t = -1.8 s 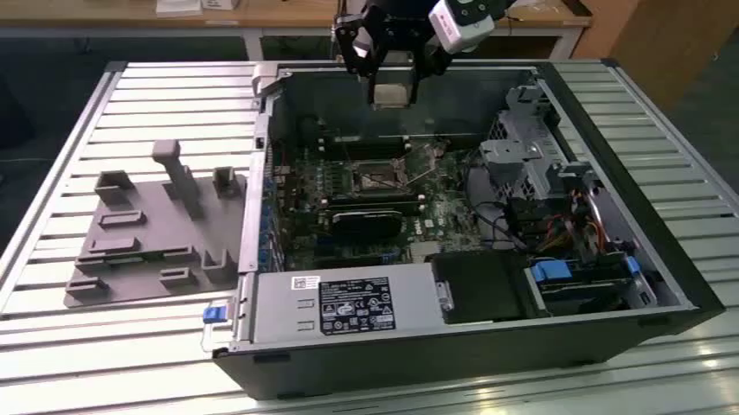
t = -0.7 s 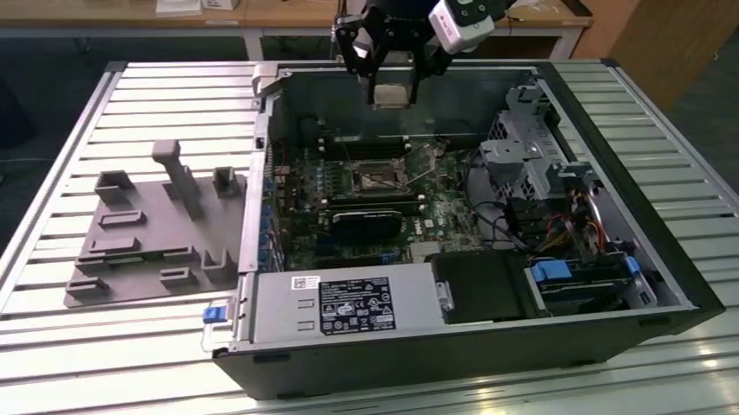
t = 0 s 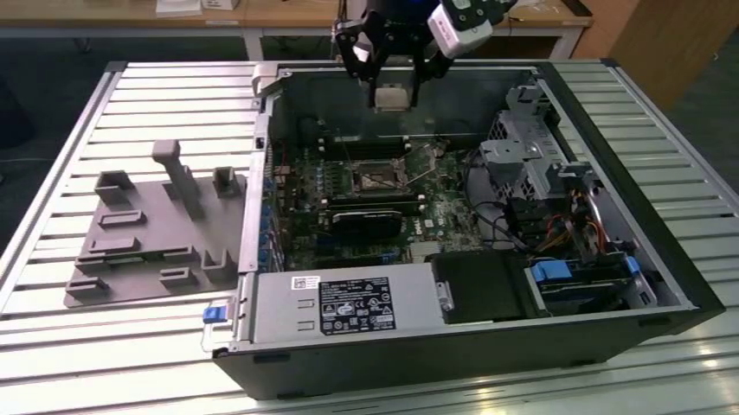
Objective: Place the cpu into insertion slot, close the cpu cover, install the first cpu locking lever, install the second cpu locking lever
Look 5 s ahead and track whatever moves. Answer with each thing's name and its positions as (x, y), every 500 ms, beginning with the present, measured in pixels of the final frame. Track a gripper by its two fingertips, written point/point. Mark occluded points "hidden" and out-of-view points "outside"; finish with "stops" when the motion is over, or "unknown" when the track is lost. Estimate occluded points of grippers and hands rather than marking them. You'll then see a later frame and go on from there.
square silver cpu: (391, 99) (391, 103) (391, 106) (391, 109) (390, 112) (389, 114) (389, 117) (388, 121) (388, 123) stops
gripper: (408, 112)/(374, 112) (408, 115)/(375, 116) (406, 118)/(373, 119) (405, 120)/(373, 121) (405, 123)/(372, 124) (404, 125)/(372, 127) (404, 128)/(372, 129) (403, 131)/(372, 132) (403, 133)/(372, 133) stops

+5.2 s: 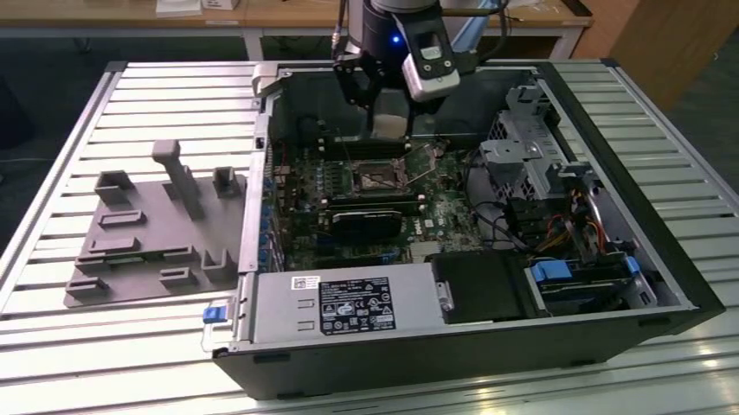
square silver cpu: (389, 128) (389, 130) (389, 132) (389, 135) (389, 137) (389, 139) (389, 141) (389, 144) (389, 146) stops
gripper: (406, 139)/(374, 135) (406, 142)/(375, 135) (406, 145)/(376, 137) (406, 148)/(378, 138) (406, 151)/(379, 139) (406, 154)/(380, 141) (406, 157)/(381, 142) (405, 160)/(383, 144) (404, 163)/(384, 146) stops

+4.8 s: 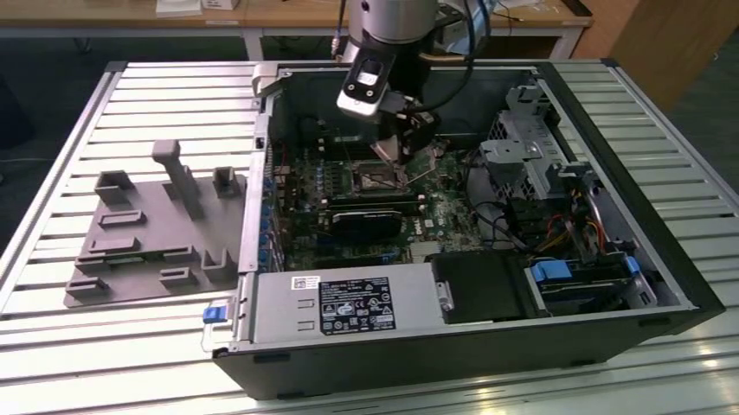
square silver cpu: (389, 149) (389, 151) (389, 153) (389, 154) (389, 156) (387, 157) (381, 159) stops
gripper: (403, 168)/(386, 148) (402, 170)/(387, 150) (400, 172)/(387, 152) (399, 174)/(388, 153) (397, 176)/(388, 155) (393, 178)/(385, 156) (388, 179)/(381, 157) stops

